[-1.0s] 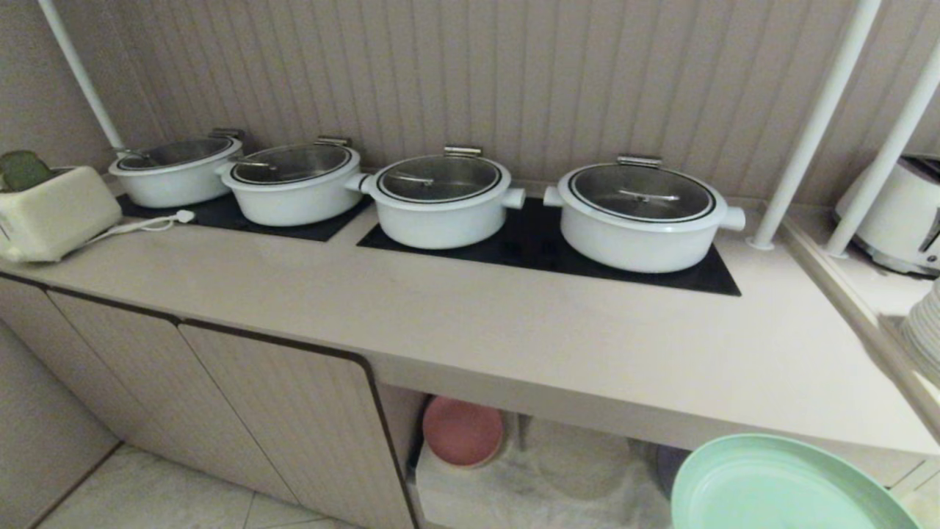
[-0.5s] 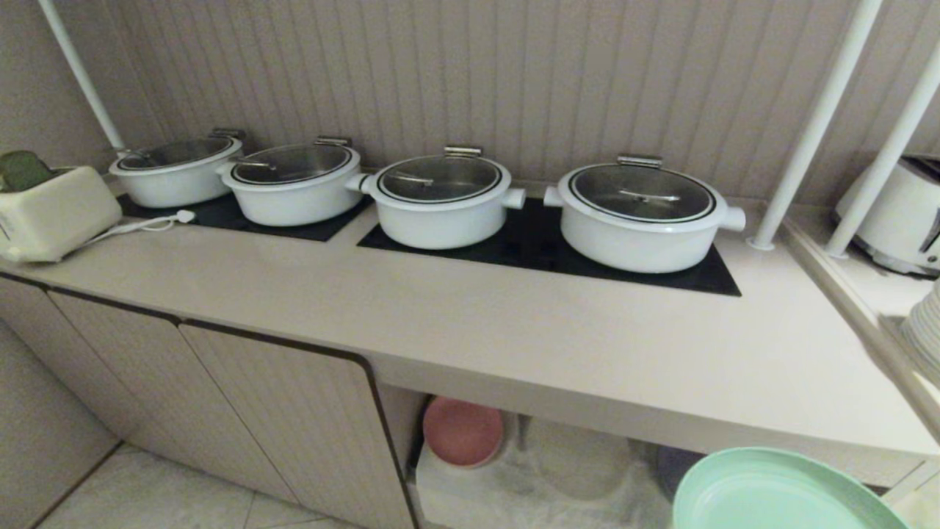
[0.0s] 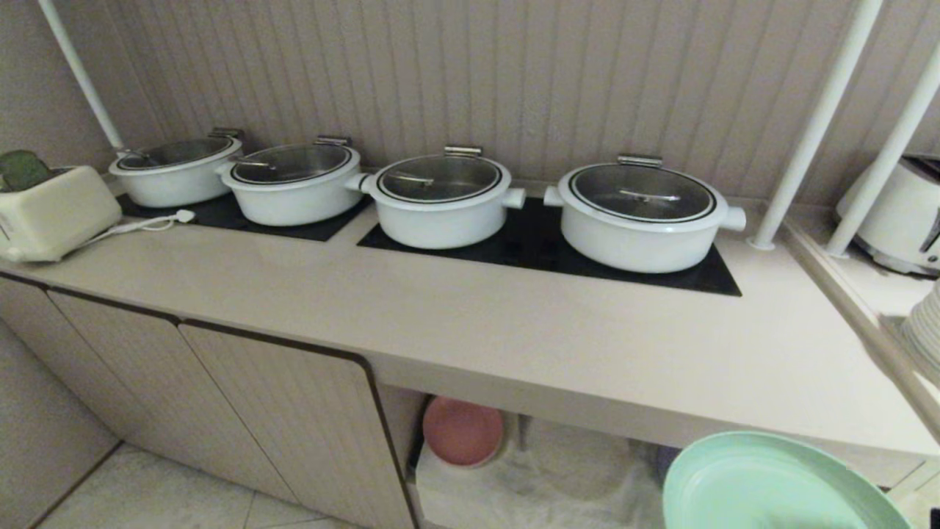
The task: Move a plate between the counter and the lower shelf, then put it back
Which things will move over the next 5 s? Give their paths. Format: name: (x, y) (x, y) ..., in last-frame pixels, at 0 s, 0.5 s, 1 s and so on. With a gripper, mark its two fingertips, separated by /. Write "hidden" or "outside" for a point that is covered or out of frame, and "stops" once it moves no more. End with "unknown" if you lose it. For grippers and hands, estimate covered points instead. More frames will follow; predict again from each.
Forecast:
mint green plate: (793, 528) (808, 509) (823, 488) (824, 462) (771, 411) (718, 360) (664, 323) (614, 309) stops
robot's right gripper: outside (890, 497)/(895, 498) (892, 470)/(896, 471) outside (935, 416)/(939, 416) (834, 363)/(838, 364) (713, 313)/(715, 314) (675, 319)/(677, 320) (672, 327)/(674, 328) (662, 325)/(693, 339) (684, 340)/(745, 362)

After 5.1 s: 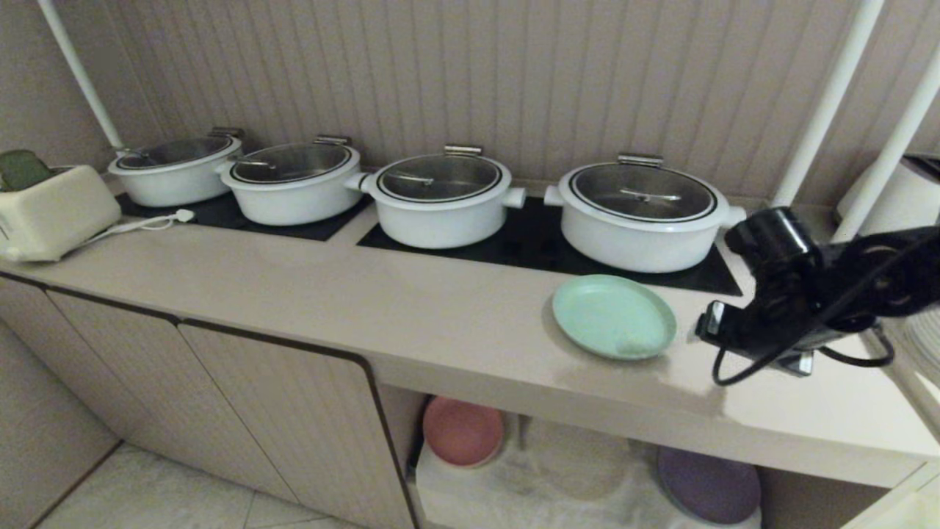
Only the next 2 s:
robot's right gripper: (690, 343)/(756, 366) (758, 376)/(833, 396) (833, 366)/(837, 366) (883, 457)/(887, 456) outside

